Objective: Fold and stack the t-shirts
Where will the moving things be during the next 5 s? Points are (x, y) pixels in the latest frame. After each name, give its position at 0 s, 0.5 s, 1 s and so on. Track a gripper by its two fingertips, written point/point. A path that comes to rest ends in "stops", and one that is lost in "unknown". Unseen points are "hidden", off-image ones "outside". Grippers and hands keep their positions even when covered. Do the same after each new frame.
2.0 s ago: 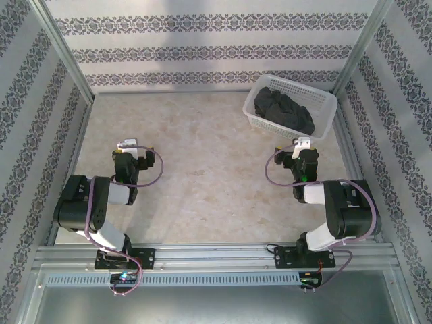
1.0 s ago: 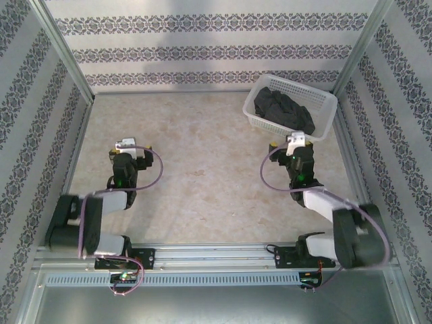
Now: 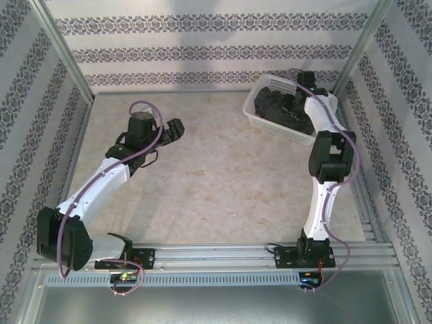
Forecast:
dark grey t-shirt: (283, 110) (284, 112) (287, 102) (260, 119) (224, 142) (193, 159) (182, 153) (170, 146) (181, 126) (188, 125) (181, 137)
white plastic basket: (290, 109) (289, 109) (289, 111) (290, 112) (290, 113) (291, 113) (301, 110) (310, 107) stops
robot's left gripper: (159, 134)/(179, 126) (156, 139)/(176, 130) (149, 149)/(169, 139) (139, 148)/(161, 137) (147, 184)/(162, 173) (166, 179)/(166, 179) (152, 144)/(153, 144) (146, 126)/(146, 125) (156, 78)/(156, 77) (164, 78)/(164, 78) (145, 122)/(145, 122)
robot's right gripper: (282, 108)/(297, 118) (288, 112)/(289, 112) (305, 58)/(305, 59) (219, 129)/(234, 129) (220, 159)/(233, 158) (208, 164)/(212, 164) (220, 135)/(227, 137) (246, 118)/(250, 120) (230, 108)/(239, 110) (227, 123)/(239, 127) (210, 145)/(223, 146)

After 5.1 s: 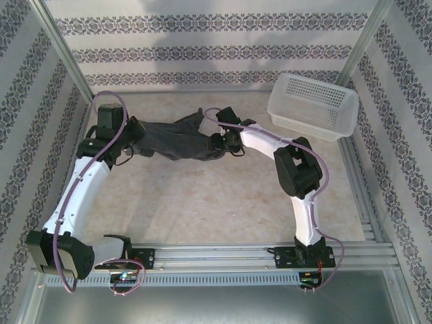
dark grey t-shirt: (178, 138) (178, 140) (201, 105) (177, 158) (178, 158) (178, 158) (181, 151) (188, 132) (156, 144) stops
robot's left gripper: (140, 129)/(140, 128) (134, 136)/(134, 136) (139, 77)/(140, 77) (144, 84)/(154, 73) (170, 162)/(182, 154) (174, 195)/(186, 192) (167, 177)/(167, 177) (171, 120)/(172, 120) (109, 133)/(123, 128) (126, 184)/(142, 173) (143, 198)/(152, 189)
robot's right gripper: (212, 147)/(226, 148) (221, 141)/(222, 141) (243, 107)/(244, 107) (187, 159)/(198, 159) (214, 144)/(223, 146) (215, 156)/(216, 157) (235, 141)/(235, 141) (236, 137)/(236, 137) (154, 182)/(161, 179) (197, 136)/(208, 139) (191, 126)/(198, 131)

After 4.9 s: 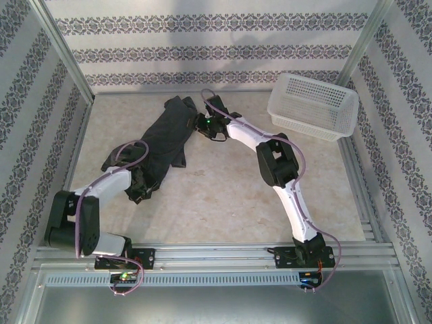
dark grey t-shirt: (156, 146) (156, 144) (188, 138) (194, 110) (176, 100) (187, 142) (194, 166) (197, 164) (200, 162) (202, 162) (204, 163)
robot's left gripper: (142, 197)/(153, 187) (144, 185)/(144, 185) (126, 142)/(126, 142) (114, 71)/(114, 71) (92, 69)/(92, 69) (113, 191)/(113, 191) (112, 191)/(112, 191) (113, 192)/(113, 192) (121, 194)/(121, 194) (164, 200)/(175, 193) (128, 192)/(138, 180)
robot's right gripper: (191, 126)/(200, 131) (193, 127)/(193, 127) (221, 93)/(222, 93) (235, 52)/(235, 52) (254, 65)/(254, 65) (223, 188)/(230, 190) (253, 188)/(266, 194) (251, 199)/(262, 203) (260, 185)/(260, 185) (291, 176)/(292, 176) (293, 177)/(293, 177)

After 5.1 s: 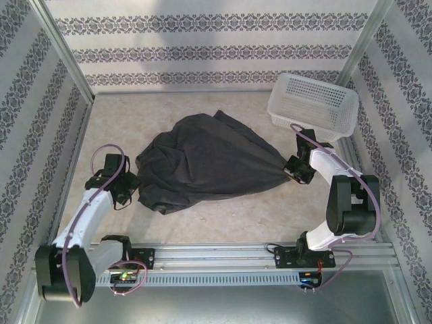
dark grey t-shirt: (205, 163) (205, 163) (201, 149) (198, 146) (203, 146) (209, 153) (215, 160) (218, 164) (215, 159) (212, 154) (211, 154)
robot's left gripper: (127, 194)/(135, 183) (138, 185)/(142, 179) (122, 141)/(122, 141) (113, 135)/(114, 134) (122, 140)/(122, 140) (143, 182)/(155, 173) (142, 177)/(151, 165) (154, 161)/(154, 161) (139, 118)/(139, 118) (132, 145)/(142, 136) (145, 190)/(152, 183)
robot's right gripper: (293, 177)/(293, 177) (291, 176)/(291, 176) (290, 169)/(291, 170) (293, 164)/(293, 164) (298, 161)/(299, 161) (316, 165)/(316, 165) (311, 168)/(311, 168) (307, 167)/(307, 167) (305, 162)/(306, 162) (300, 162)/(300, 162) (295, 162)/(296, 162)

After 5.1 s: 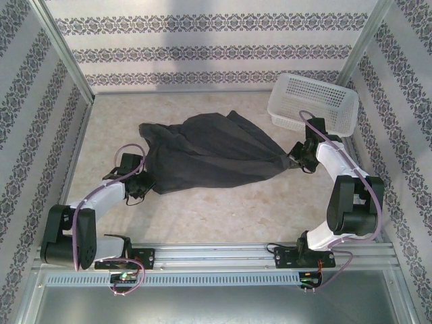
dark grey t-shirt: (211, 154) (211, 153) (200, 130) (203, 138) (215, 165) (181, 92) (186, 88) (192, 132) (192, 134) (190, 138) (188, 141)
robot's left gripper: (148, 188)/(154, 183) (156, 181)/(156, 181) (131, 118)/(131, 118) (79, 95)/(79, 95) (124, 118)/(124, 118) (93, 54)/(93, 53) (86, 104)/(88, 99) (122, 187)/(130, 175) (157, 200)/(164, 191) (146, 189)/(146, 189) (132, 200)/(132, 200)
robot's right gripper: (295, 162)/(296, 162) (295, 164)/(295, 164) (286, 121)/(286, 121) (322, 93)/(322, 93) (281, 98)/(281, 98) (281, 45)/(281, 46) (292, 98)/(292, 98) (275, 162)/(283, 167) (274, 159)/(281, 164) (279, 156)/(285, 162) (272, 166)/(278, 171)

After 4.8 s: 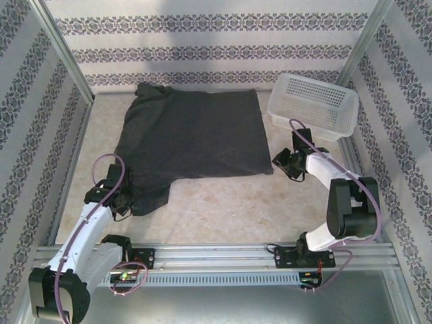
dark grey t-shirt: (188, 141) (188, 141) (188, 143) (190, 146) (193, 149) (196, 151) (198, 152) (198, 152) (198, 151) (202, 137) (202, 135)
robot's left gripper: (132, 197)/(132, 197) (132, 200)/(132, 200) (130, 203)/(130, 203) (135, 212)/(135, 212) (129, 205)/(141, 193) (137, 215)/(145, 206) (145, 226)/(152, 220) (153, 220)/(153, 220) (150, 190)/(150, 190) (143, 141)/(143, 141) (141, 138)/(141, 138)
robot's right gripper: (276, 163)/(282, 169) (268, 170)/(274, 176) (272, 170)/(272, 170) (282, 187)/(282, 187) (290, 184)/(290, 184) (288, 181)/(288, 182) (287, 182)/(287, 182) (287, 183)/(287, 183) (284, 185)/(284, 185) (282, 159)/(282, 159) (280, 152)/(280, 153)

